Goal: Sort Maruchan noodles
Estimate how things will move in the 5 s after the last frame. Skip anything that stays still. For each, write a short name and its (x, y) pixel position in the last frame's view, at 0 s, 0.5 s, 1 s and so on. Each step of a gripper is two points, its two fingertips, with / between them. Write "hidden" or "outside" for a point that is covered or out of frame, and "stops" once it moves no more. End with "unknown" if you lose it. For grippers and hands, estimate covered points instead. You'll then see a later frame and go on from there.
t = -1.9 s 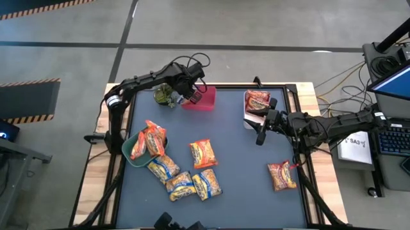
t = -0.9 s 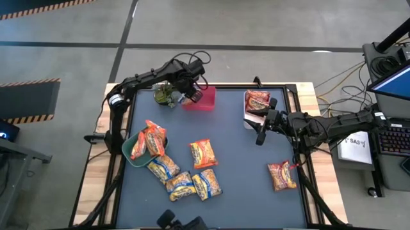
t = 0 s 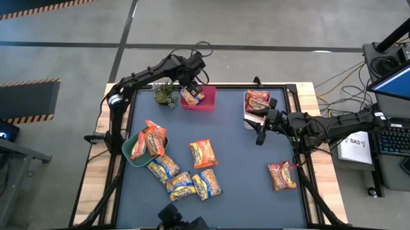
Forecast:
robot's left gripper: (186, 82)/(191, 86) (196, 94)/(198, 100) (193, 125)/(193, 131) (182, 128)/(182, 134) (171, 126)/(171, 132) stops
robot's right gripper: (244, 119)/(246, 112) (244, 118)/(245, 114) (225, 104)/(225, 104) (208, 83)/(208, 83) (199, 88)/(199, 88) (193, 79)/(193, 79) (197, 69)/(200, 67) (195, 84)/(196, 80) (194, 82)/(195, 78) (193, 84)/(194, 80) (191, 84)/(192, 81)

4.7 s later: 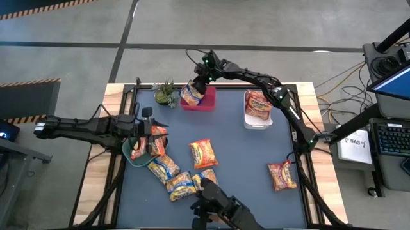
blue and yellow noodle packet: (192, 93) (191, 94) (190, 95) (189, 96) (189, 95) (188, 95) (185, 96) stops
robot's left gripper: (169, 127)/(169, 133) (169, 127)/(169, 133) (169, 127)/(169, 133) (169, 127)/(169, 133) (169, 127)/(169, 133) (169, 127)/(169, 133) (169, 127)/(169, 133) (169, 127)/(169, 133) (170, 125)/(170, 131) (173, 125)/(174, 131) (179, 129)/(180, 134)
robot's right gripper: (192, 85)/(193, 81) (192, 83)/(192, 82) (189, 83)/(189, 83) (184, 81)/(184, 81) (197, 92)/(197, 92) (198, 98)/(198, 98) (192, 96)/(192, 96) (190, 100)/(190, 100) (195, 103)/(195, 103) (198, 127)/(198, 127) (222, 140)/(222, 140)

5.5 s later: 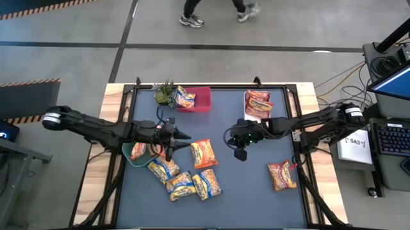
robot's left gripper: (191, 139)/(191, 144) (191, 154)/(191, 160) (193, 162)/(193, 167) (194, 158)/(194, 163) (193, 156)/(193, 161) (192, 156)/(192, 161) (192, 153)/(192, 158) (194, 144)/(194, 150) (194, 142)/(195, 151) (200, 144)/(201, 154) (203, 149)/(203, 152)
robot's right gripper: (227, 143)/(227, 143) (227, 146)/(227, 146) (223, 149)/(223, 148) (214, 153)/(218, 148) (204, 156)/(209, 150) (200, 157)/(204, 151) (201, 156)/(203, 153) (203, 154)/(204, 150) (205, 155)/(205, 151) stops

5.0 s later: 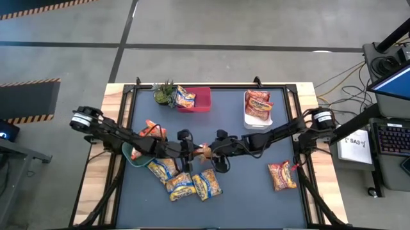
orange noodle packet: (201, 152) (194, 155) (152, 146) (151, 144) (149, 141) (148, 140) (147, 140) (147, 143) (142, 153) stops
robot's left gripper: (203, 149)/(203, 152) (197, 156)/(197, 158) (156, 155)/(157, 157) (145, 147)/(146, 149) (146, 147)/(147, 149) (148, 149)/(149, 151) (145, 152)/(147, 156) (150, 144)/(153, 151) (152, 124)/(157, 130) (155, 128)/(159, 133) (156, 132)/(158, 134)
robot's right gripper: (206, 158)/(207, 149) (217, 153)/(218, 141) (222, 152)/(222, 141) stops

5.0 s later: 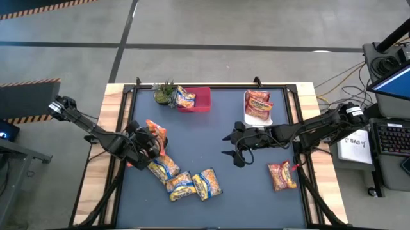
robot's left gripper: (156, 132)/(158, 134) (153, 127)/(153, 127) (146, 128)/(146, 128) (145, 128)/(146, 128) (146, 124)/(149, 126) (151, 133)/(152, 136) (149, 134)/(149, 134) (149, 136)/(150, 137) (136, 140)/(139, 142) (134, 141)/(138, 143) (139, 144)/(139, 144)

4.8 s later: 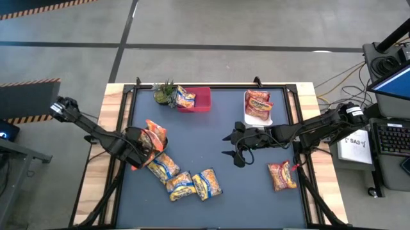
blue and yellow noodle packet: (207, 184) (207, 184) (207, 184) (207, 184) (207, 184) (206, 184) (206, 179) (206, 169) (206, 159) (205, 157) (204, 156)
robot's left gripper: (137, 143)/(138, 143) (137, 143)/(137, 143) (140, 142)/(140, 142) (178, 146)/(178, 146) (181, 140)/(181, 140) (181, 140)/(181, 140) (182, 140)/(182, 140) (195, 152)/(195, 152) (199, 156)/(199, 156) (197, 158)/(197, 158) (194, 158)/(194, 158)
robot's right gripper: (222, 152)/(222, 141) (222, 152)/(222, 141) (222, 152)/(222, 141) (218, 160)/(217, 153) (206, 174)/(206, 174) (204, 181)/(204, 181) (203, 165)/(203, 165) (211, 154)/(211, 154) (223, 156)/(223, 155) (214, 160)/(218, 155) (208, 160)/(213, 153)

